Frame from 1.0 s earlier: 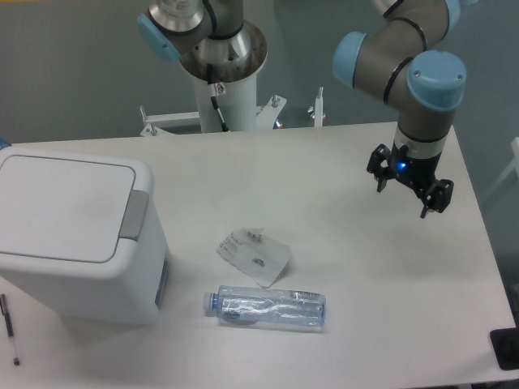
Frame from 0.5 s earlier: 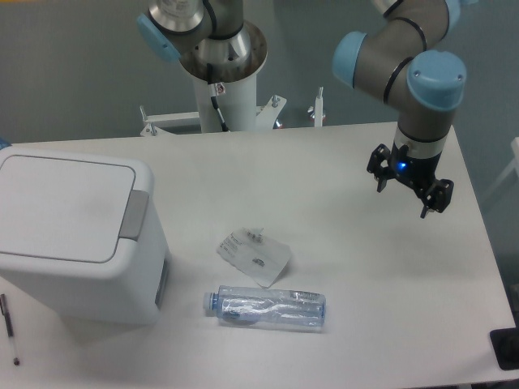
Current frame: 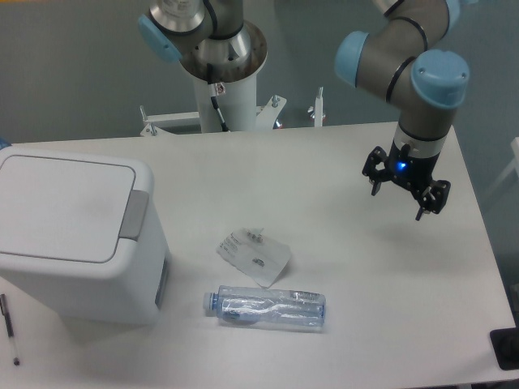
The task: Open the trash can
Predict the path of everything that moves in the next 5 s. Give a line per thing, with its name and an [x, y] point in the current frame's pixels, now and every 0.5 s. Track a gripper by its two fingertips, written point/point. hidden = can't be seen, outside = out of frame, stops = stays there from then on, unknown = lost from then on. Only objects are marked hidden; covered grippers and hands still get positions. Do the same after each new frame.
gripper: [422, 217]/[380, 194] [414, 223]/[370, 203] [414, 224]/[366, 209] [374, 208]/[324, 192] [326, 223]/[272, 210] [267, 239]/[210, 222] [217, 226]/[160, 204] [214, 233]/[157, 212] [199, 236]/[141, 216] stops

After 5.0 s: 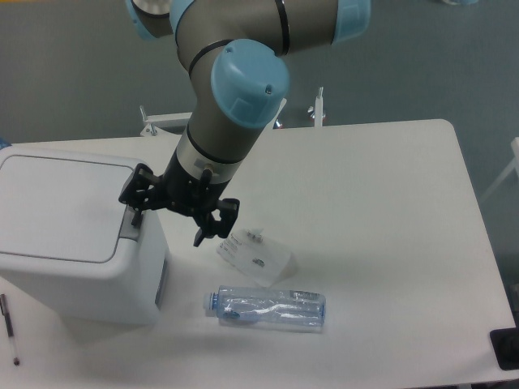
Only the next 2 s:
white trash can lid: [64, 208] [32, 189] [6, 176] stops
gripper: [197, 239]/[140, 219] [198, 239]/[141, 220] [198, 238]/[141, 219] [239, 255]/[180, 237] [333, 259]/[278, 243]

